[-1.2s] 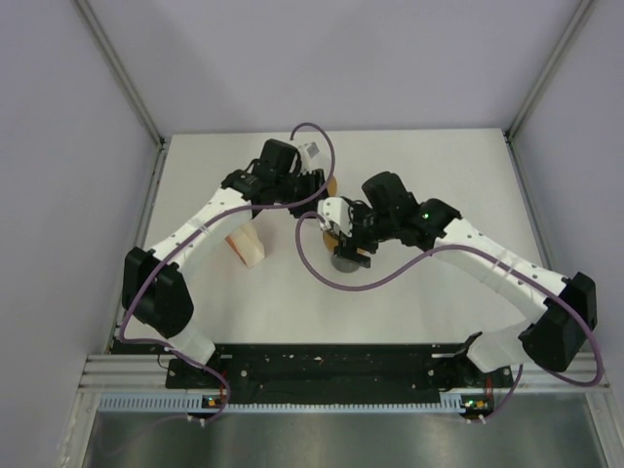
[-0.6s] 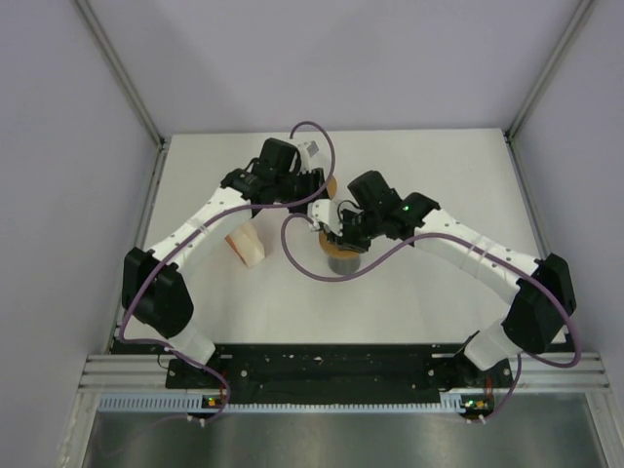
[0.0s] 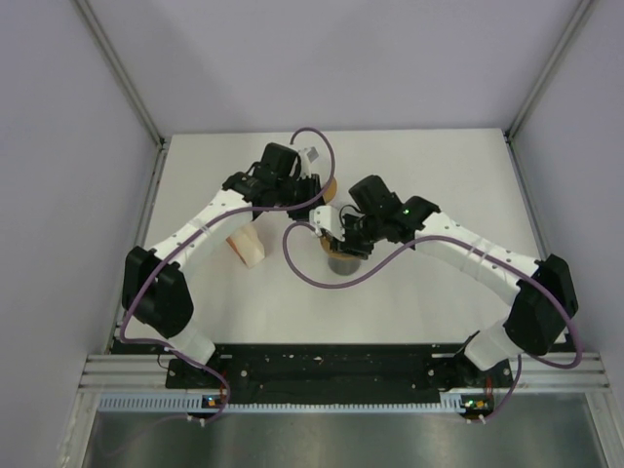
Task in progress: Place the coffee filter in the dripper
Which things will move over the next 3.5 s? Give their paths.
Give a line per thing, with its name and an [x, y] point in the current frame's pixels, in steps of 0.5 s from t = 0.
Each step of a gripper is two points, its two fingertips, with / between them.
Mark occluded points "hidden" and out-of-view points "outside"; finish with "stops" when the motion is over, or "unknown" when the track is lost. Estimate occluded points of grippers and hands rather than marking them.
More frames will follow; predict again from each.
robot's left gripper: [328, 220]/[332, 220] [329, 220]/[333, 220] [326, 219]/[338, 218] [322, 215]/[341, 214] [276, 165]/[302, 165] [99, 189]/[136, 173] [130, 255]/[160, 239] [150, 256]/[179, 241]
robot's right gripper: [343, 253]/[343, 240] [343, 262]/[343, 234] [347, 251]/[350, 222] [345, 232]/[356, 203] [403, 170]/[432, 160] [437, 194]/[470, 196] [438, 213]/[470, 217] [441, 221]/[473, 225]

